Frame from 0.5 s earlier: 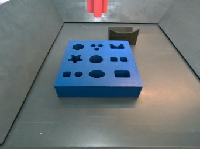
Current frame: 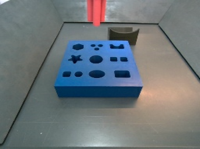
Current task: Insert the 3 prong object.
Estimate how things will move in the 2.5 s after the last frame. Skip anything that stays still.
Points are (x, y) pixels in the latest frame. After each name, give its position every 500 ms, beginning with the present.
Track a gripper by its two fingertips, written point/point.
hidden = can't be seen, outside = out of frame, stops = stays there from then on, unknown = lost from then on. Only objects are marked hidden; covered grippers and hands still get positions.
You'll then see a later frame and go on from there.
red three-prong peg: (97, 10) (96, 14) (99, 23) (100, 30) (98, 32) (94, 36)
robot gripper: outside (86, 10)/(107, 10) (89, 20)/(110, 20) (90, 27)/(110, 28) (88, 30)/(107, 31) (85, 37)/(103, 37)

